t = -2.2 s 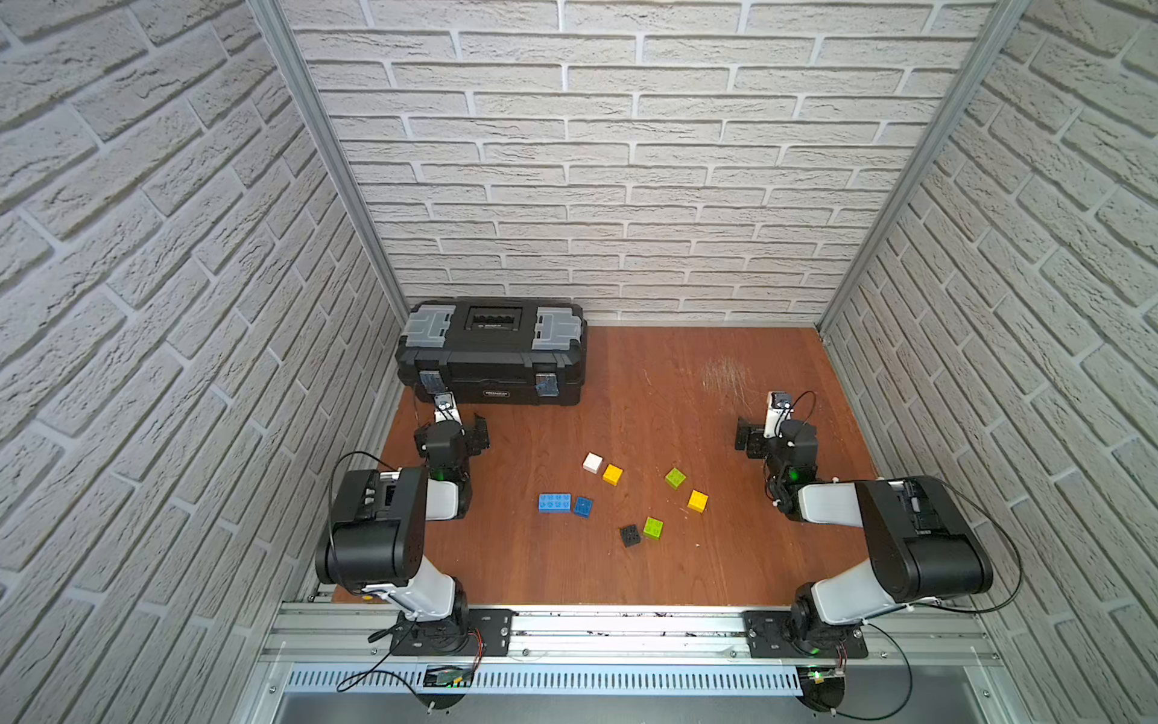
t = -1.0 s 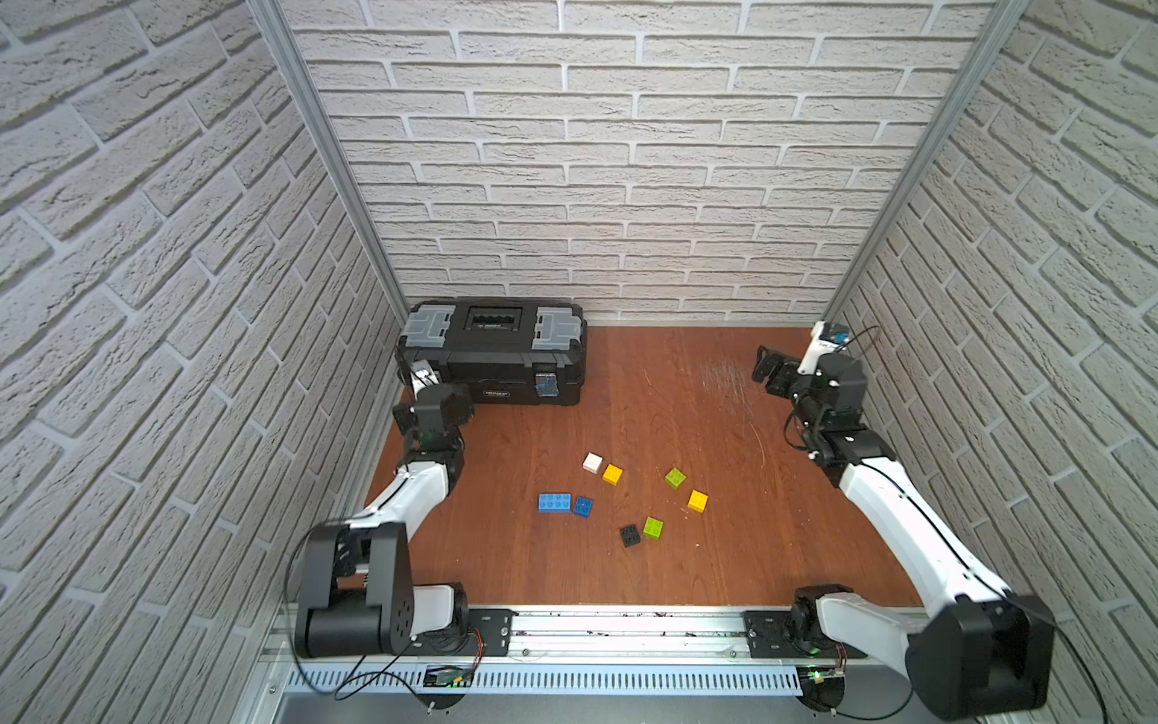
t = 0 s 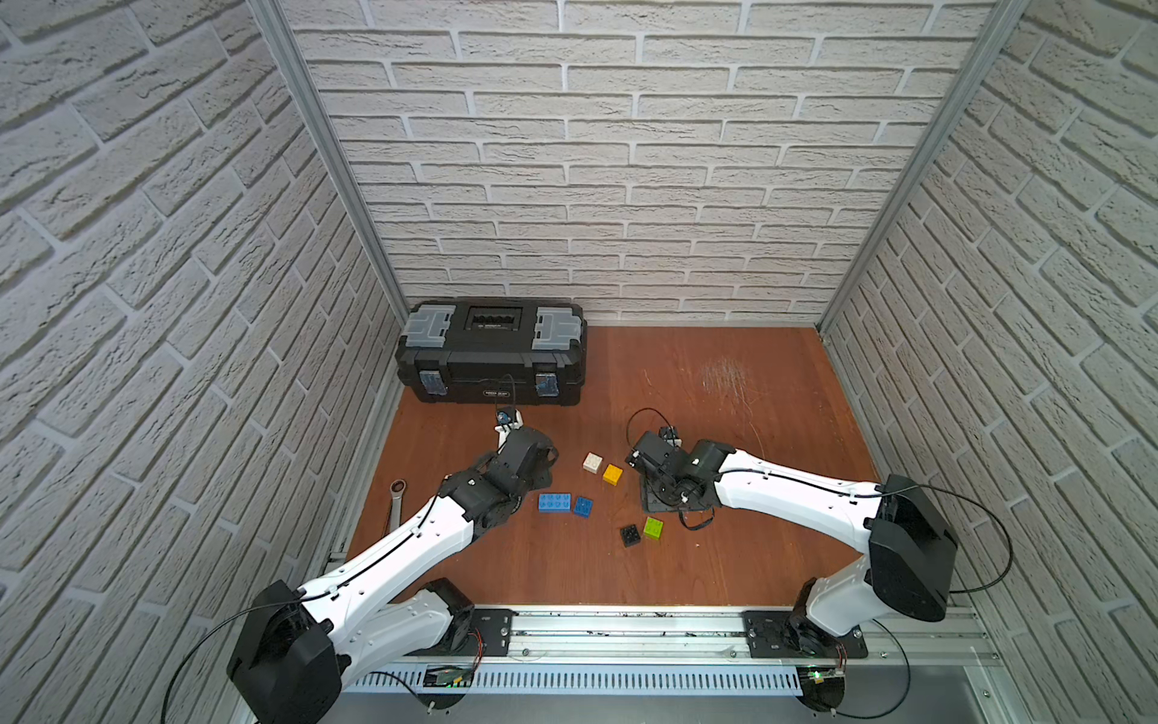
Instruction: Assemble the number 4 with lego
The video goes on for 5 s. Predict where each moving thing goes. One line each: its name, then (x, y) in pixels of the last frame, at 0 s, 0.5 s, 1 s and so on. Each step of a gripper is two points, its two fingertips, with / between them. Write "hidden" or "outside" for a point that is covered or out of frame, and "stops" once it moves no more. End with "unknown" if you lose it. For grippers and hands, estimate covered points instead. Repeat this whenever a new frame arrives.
lime green lego brick: (653, 529) (653, 529) (653, 529) (653, 529) hidden hidden hidden (698, 498) (698, 498) (701, 489) (705, 480)
robot's right gripper: (649, 497)/(682, 495) (646, 514)/(673, 515) (644, 527)/(665, 529) (654, 527)/(667, 527) (697, 490)/(710, 493) (697, 492)/(710, 496) (695, 495)/(708, 500) (694, 493)/(706, 499) (696, 496)/(709, 501) (695, 490)/(709, 493) (703, 471)/(715, 472)

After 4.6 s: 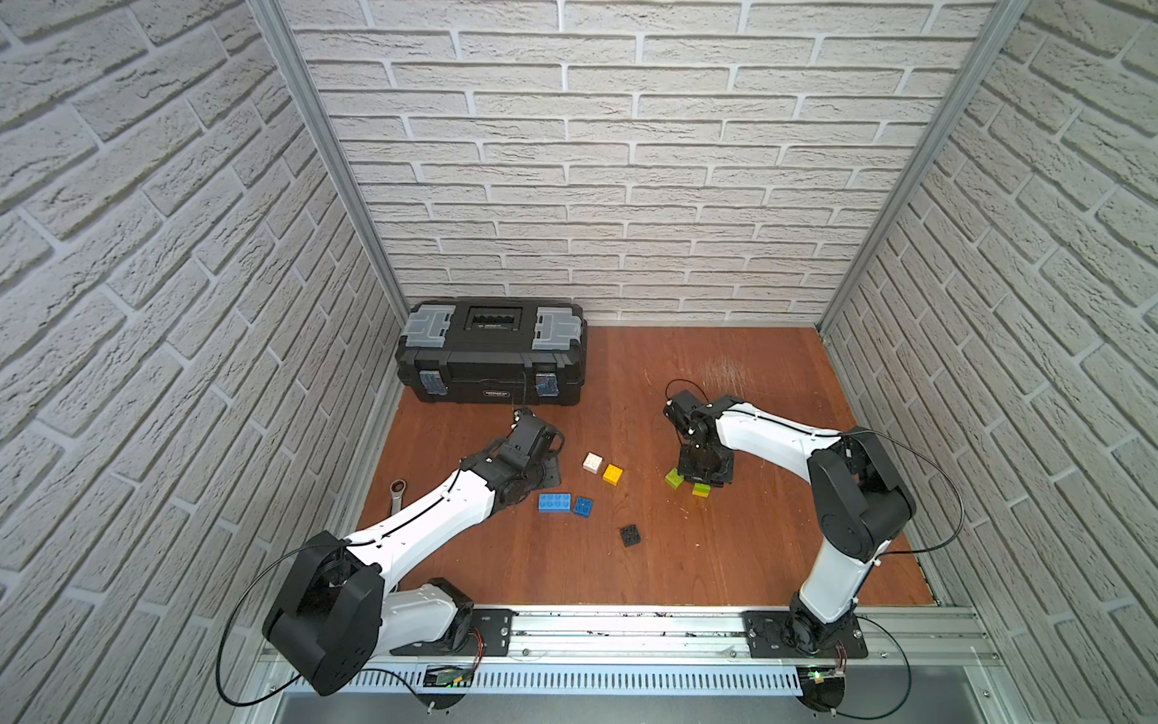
robot's left gripper: (538, 470)/(555, 466) (535, 472)/(555, 468) (535, 466)/(556, 462) (533, 464)/(554, 460) (534, 470)/(553, 466) (535, 471)/(554, 466) (535, 472)/(554, 468) (535, 473)/(554, 468) (536, 473)/(554, 469) (527, 478)/(545, 473) (525, 493)/(541, 488)
robot's right gripper: (696, 482)/(709, 485) (701, 470)/(717, 472) (676, 451)/(704, 450) (654, 470)/(680, 467) (649, 483)/(671, 478) (651, 487)/(671, 481) (654, 486)/(671, 481) (659, 493)/(673, 489) (659, 490)/(672, 486) (652, 493)/(663, 488) (618, 538)/(631, 532)

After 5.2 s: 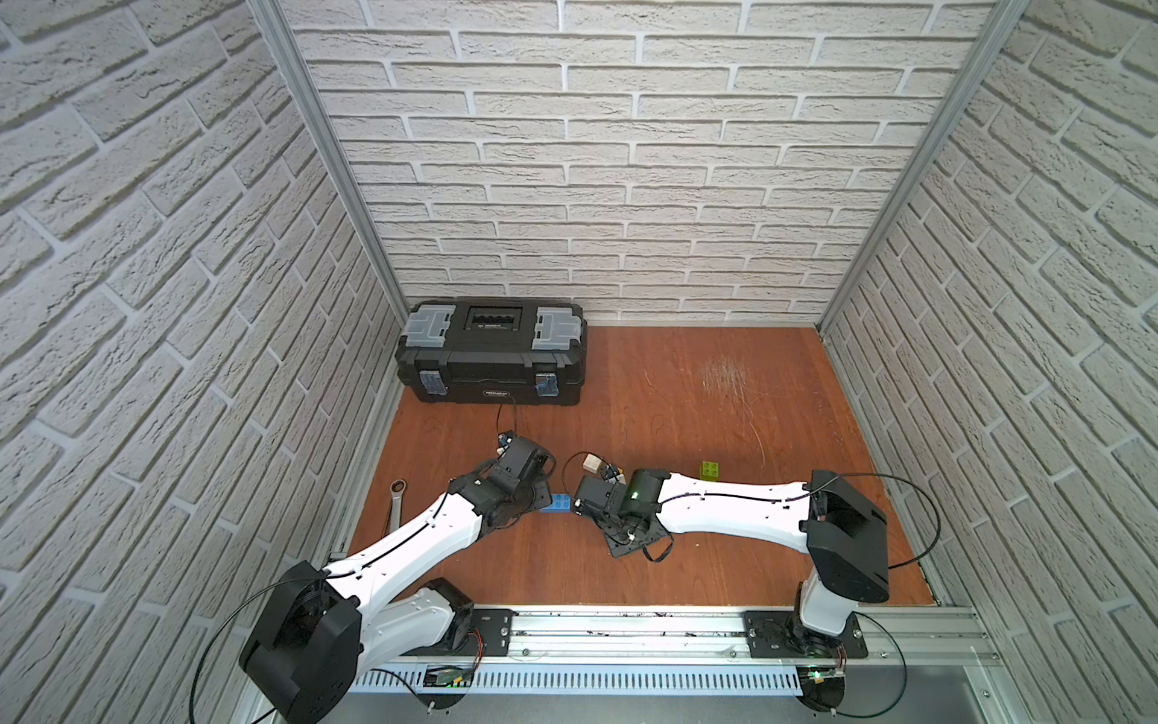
robot's left gripper: (529, 494)/(545, 488) (530, 495)/(546, 490) (530, 496)/(547, 490) (529, 494)/(546, 488) (516, 495)/(535, 487) (509, 492)/(528, 483) (502, 495)/(519, 486) (514, 502)/(522, 498) (533, 501)/(539, 499) (547, 503)/(552, 501) (555, 507)/(560, 506)
robot's right gripper: (623, 538)/(636, 533) (626, 537)/(639, 533) (625, 538)/(637, 533) (626, 541)/(638, 537) (625, 542)/(638, 537) (642, 478)/(656, 476) (659, 474)/(671, 472) (652, 469)/(681, 465) (640, 470)/(664, 465) (643, 474)/(665, 470) (634, 490)/(657, 484)

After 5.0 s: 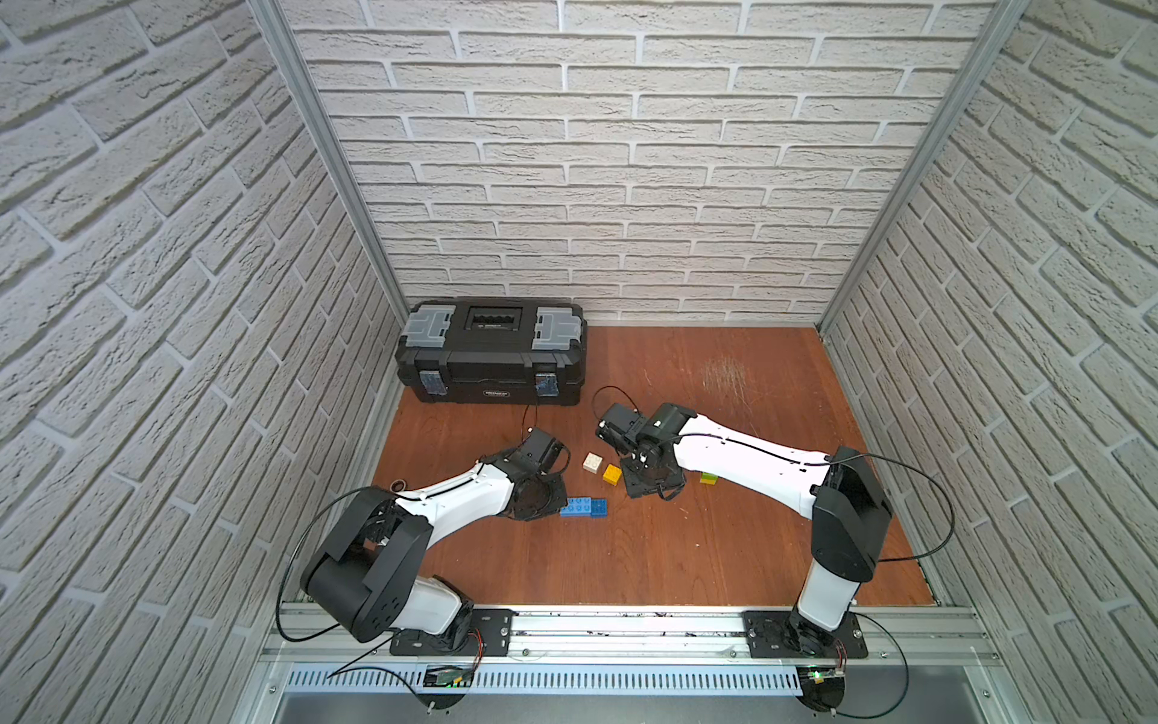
yellow lego brick: (612, 474) hidden (612, 474) (614, 474) (619, 474) hidden hidden (584, 456) stops
robot's left gripper: (554, 507)/(560, 506) (550, 507)/(557, 504) (546, 508)/(554, 506) (547, 509)/(554, 506) (535, 503)/(543, 500) (531, 502)/(539, 499) stops
robot's right gripper: (636, 488)/(659, 483) (599, 482)/(630, 477) (600, 467)/(629, 467) (608, 474)/(632, 474) (614, 473)/(625, 472) (597, 458)/(608, 456) (582, 448)/(593, 445) (579, 453)/(591, 450) (580, 456)/(591, 454) stops

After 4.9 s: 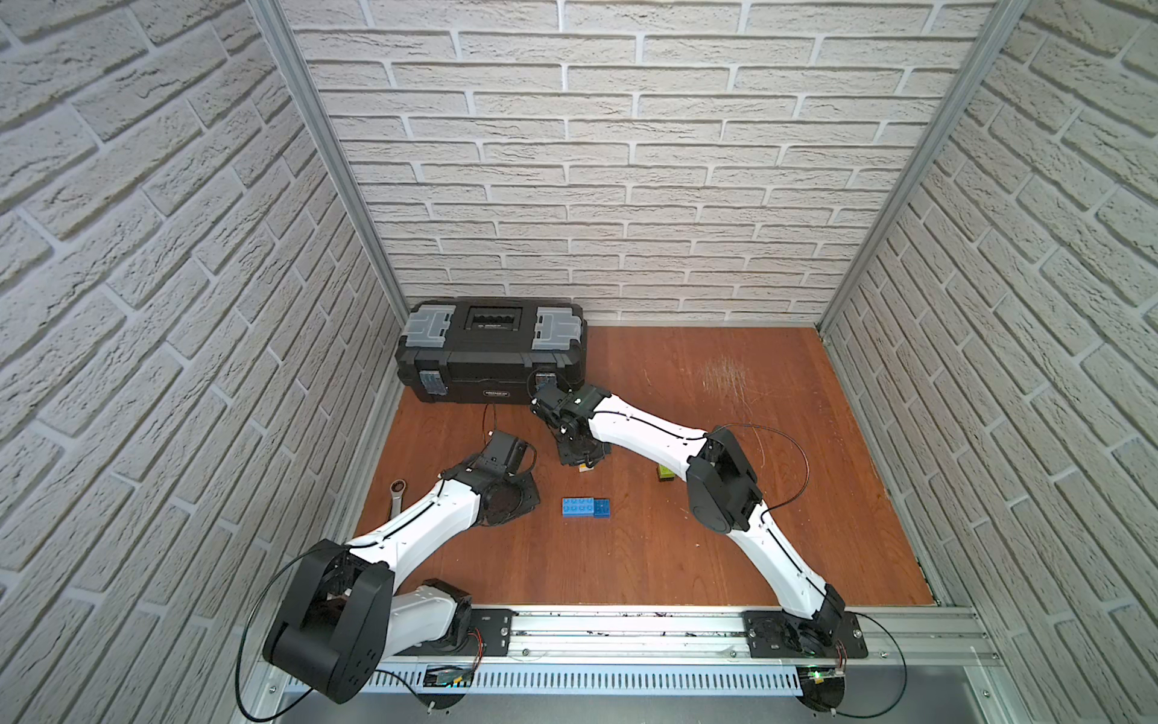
white lego brick: (584, 462) (584, 462) (588, 465) (630, 480) hidden hidden (597, 505) (597, 505) (597, 505) hidden hidden
robot's left gripper: (526, 505)/(532, 502) (534, 510)/(540, 507) (540, 515)/(546, 512) (552, 513)/(556, 511) (561, 512)/(565, 511) (531, 498)/(536, 496) (526, 507)/(531, 504) stops
robot's right gripper: (582, 463)/(593, 460) (581, 462)/(593, 459) (583, 460)/(595, 457) (626, 472)/(640, 470) (616, 493)/(630, 492) (590, 499)/(604, 498) stops

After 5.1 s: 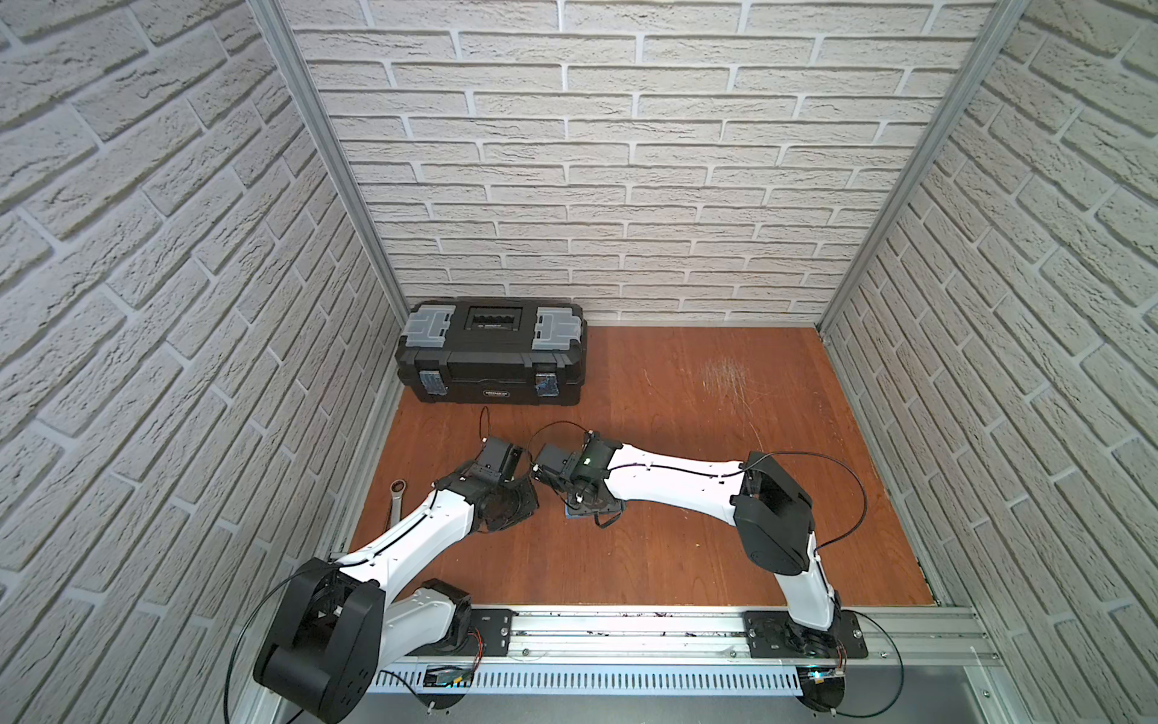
robot's left gripper: (529, 509)/(534, 506) (530, 511)/(535, 508) (531, 511)/(535, 508) (538, 513)/(542, 510) (544, 515)/(549, 513) (544, 515)/(549, 513) (555, 511)/(559, 510) (566, 510)/(570, 508) stops
robot's right gripper: (592, 501)/(605, 500) (591, 495)/(603, 493) (593, 497)/(606, 495) (592, 500)/(605, 498) (594, 499)/(607, 497) (591, 503)/(623, 496) (652, 455)/(685, 455) (669, 461)/(698, 461) (656, 469)/(681, 466) (660, 472)/(676, 470) (658, 467)/(671, 464)

